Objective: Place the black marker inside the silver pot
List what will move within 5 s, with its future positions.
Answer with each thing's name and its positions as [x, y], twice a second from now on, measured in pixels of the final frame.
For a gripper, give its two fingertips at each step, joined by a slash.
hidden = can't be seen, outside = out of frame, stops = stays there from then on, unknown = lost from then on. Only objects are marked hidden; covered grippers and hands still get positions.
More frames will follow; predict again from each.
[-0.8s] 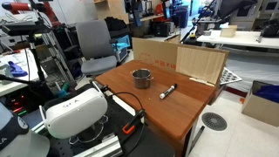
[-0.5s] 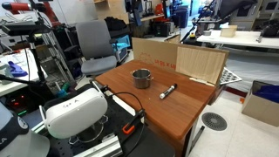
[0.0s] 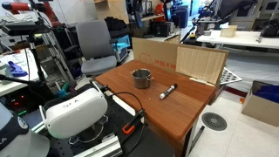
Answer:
black and white marker: [169, 91] [169, 91] [169, 91] [169, 91] [169, 91] [169, 91] [169, 91] [170, 92] [173, 94] [174, 93] [171, 86]
gripper: [168, 20]/[142, 27] [175, 37]/[149, 41] [180, 52]/[155, 52] [185, 61]/[161, 59] [188, 74]/[166, 70] [186, 83]/[166, 78] [181, 89]/[163, 82] [183, 95]/[165, 87] [182, 96]/[173, 92] [178, 93]/[175, 92] [175, 85]/[172, 84]

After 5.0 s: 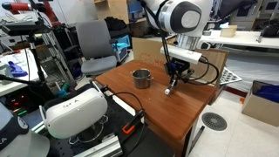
black and white marker: [171, 86] [162, 78] [156, 74] [150, 71] [147, 70] [145, 70] [144, 71] stops
gripper: [175, 85]/[172, 84] [167, 75]/[163, 74] [161, 68]/[157, 67] [155, 67]/[151, 66] [149, 65]/[146, 64] [149, 65]/[145, 64] [148, 66]/[145, 65] [151, 70]/[147, 70] [155, 71]/[144, 70] [157, 70]/[143, 69] [157, 69]/[142, 67]

